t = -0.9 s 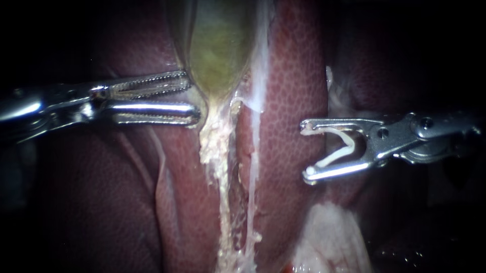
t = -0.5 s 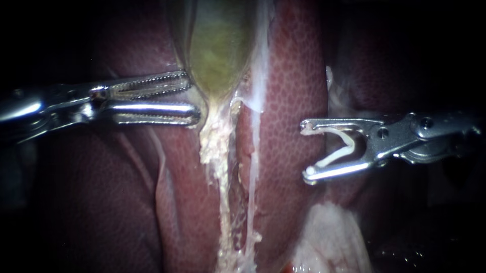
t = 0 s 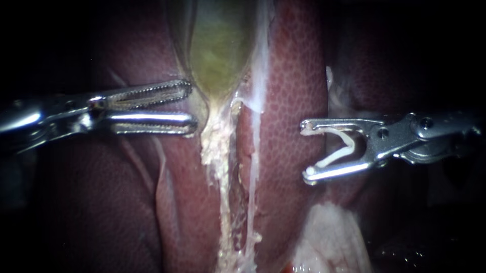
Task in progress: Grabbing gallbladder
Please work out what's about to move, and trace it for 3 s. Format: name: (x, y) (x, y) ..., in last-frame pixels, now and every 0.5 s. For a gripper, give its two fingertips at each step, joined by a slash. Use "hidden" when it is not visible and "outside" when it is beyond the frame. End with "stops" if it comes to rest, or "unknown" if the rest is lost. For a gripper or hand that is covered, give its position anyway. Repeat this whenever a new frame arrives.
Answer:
left gripper: (191, 87)/(197, 124) (198, 114)/(204, 148) (202, 118)/(210, 147) (206, 122)/(216, 147) (213, 135)/(216, 139) (212, 135)/(215, 139) (177, 117)/(179, 121)

